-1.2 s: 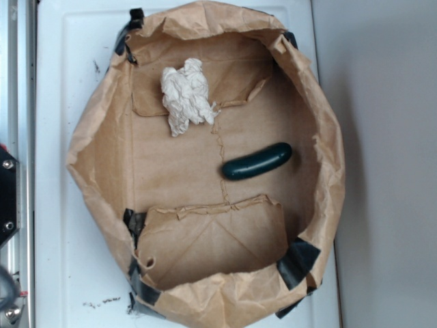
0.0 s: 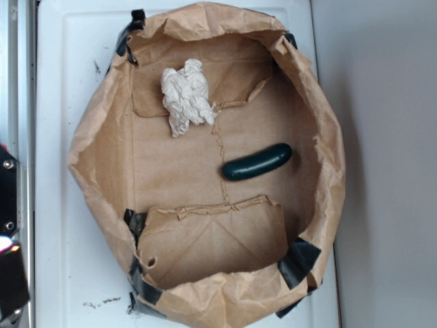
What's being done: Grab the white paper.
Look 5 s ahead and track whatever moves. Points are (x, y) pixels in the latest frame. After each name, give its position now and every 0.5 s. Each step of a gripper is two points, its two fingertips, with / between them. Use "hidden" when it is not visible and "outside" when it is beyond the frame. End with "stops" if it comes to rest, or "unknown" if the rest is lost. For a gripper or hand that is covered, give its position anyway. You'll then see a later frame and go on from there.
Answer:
crumpled white paper: (187, 96) (187, 96) (187, 96) (187, 96) (187, 96) hidden (187, 96) (187, 96) (187, 96) hidden (191, 87)
black robot gripper: outside outside (208, 164)/(167, 51) (273, 138)/(242, 46) (275, 126)/(234, 43) (268, 125)/(215, 48) (250, 120)/(195, 48) (238, 111)/(179, 48) (229, 114)/(176, 60) (210, 114)/(184, 76) (204, 113)/(183, 75)

